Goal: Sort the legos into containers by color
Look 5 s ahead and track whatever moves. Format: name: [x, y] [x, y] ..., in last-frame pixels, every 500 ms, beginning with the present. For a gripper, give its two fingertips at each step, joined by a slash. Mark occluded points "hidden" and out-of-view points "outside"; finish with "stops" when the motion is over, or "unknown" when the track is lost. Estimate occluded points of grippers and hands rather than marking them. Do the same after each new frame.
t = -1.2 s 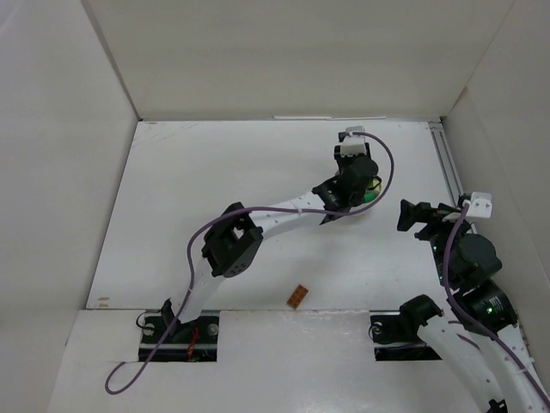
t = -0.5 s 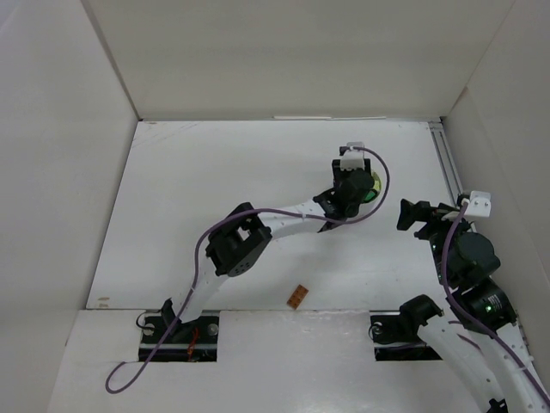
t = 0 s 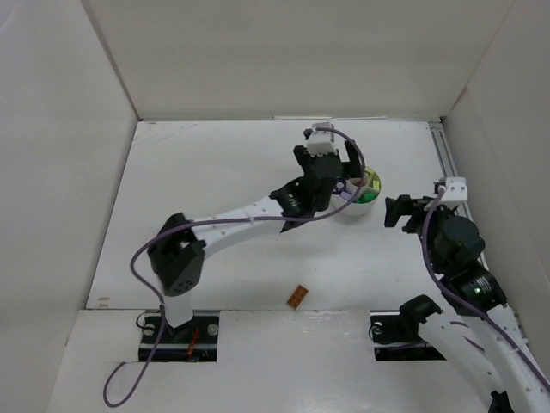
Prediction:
robot's left gripper: [321, 155]/[355, 152] [235, 227]/[264, 216] [224, 250]/[249, 240] [222, 258]/[245, 249] [217, 258]/[239, 250] [216, 258]/[238, 249] [213, 256]/[235, 243] [219, 245]/[243, 230] [229, 236]/[258, 222] [231, 233]/[260, 220] [229, 226]/[258, 211]
robot's right gripper: [387, 197]/[421, 196] [322, 235]/[347, 223] [283, 297]/[312, 293] [281, 295]/[304, 300] [288, 291]/[308, 297] [295, 284]/[305, 287] [327, 210]/[337, 212] [362, 158]/[372, 156] [354, 155]/[363, 151] [351, 163]/[366, 156] [355, 160]/[384, 152]

